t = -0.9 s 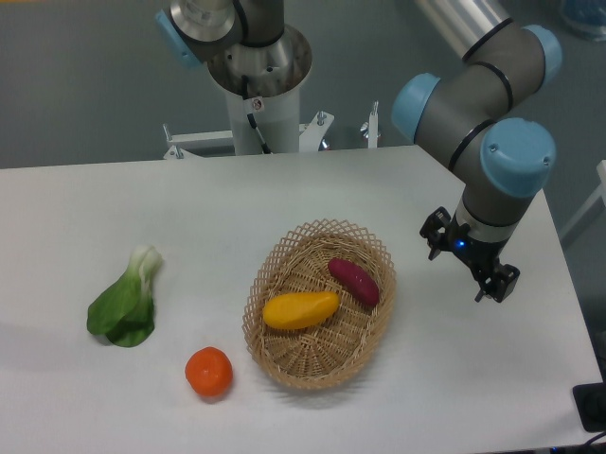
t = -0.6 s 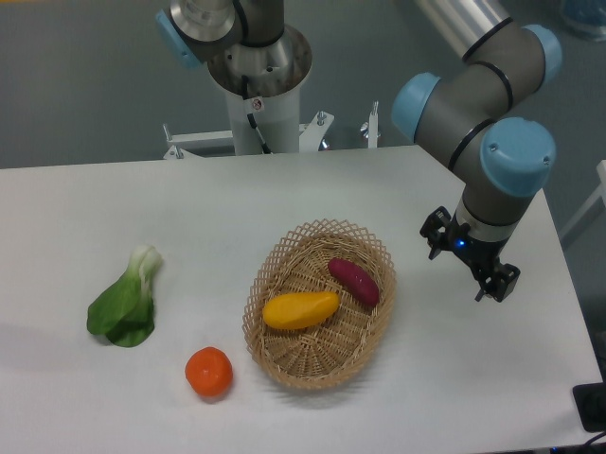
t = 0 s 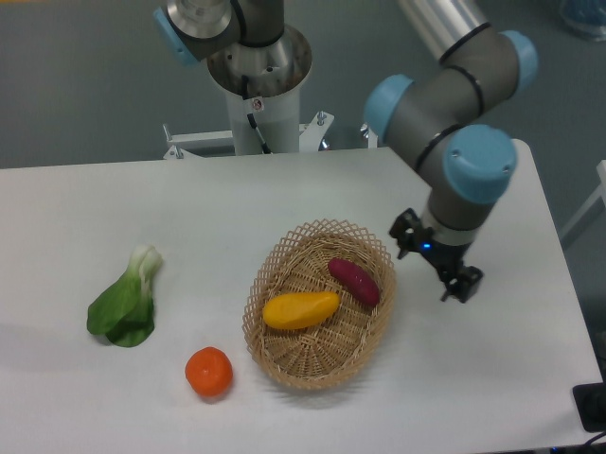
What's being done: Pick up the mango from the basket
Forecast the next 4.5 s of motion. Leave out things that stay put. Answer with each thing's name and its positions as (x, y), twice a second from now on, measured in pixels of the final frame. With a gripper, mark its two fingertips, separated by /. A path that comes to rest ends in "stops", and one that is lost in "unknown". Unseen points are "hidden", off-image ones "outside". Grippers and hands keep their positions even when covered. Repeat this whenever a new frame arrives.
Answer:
yellow mango: (300, 310) (300, 310) (300, 310) (300, 310) (300, 310) (311, 311) (321, 312) (344, 310) (384, 304) (424, 299)
gripper: (446, 296)/(405, 257) (381, 300)/(344, 263) (358, 298)/(324, 262) (348, 305)/(314, 270) (340, 315)/(308, 284) (325, 309)/(314, 297) (333, 308)/(324, 300) (380, 292)/(370, 284) (433, 283)/(421, 275) (457, 286)/(443, 277)

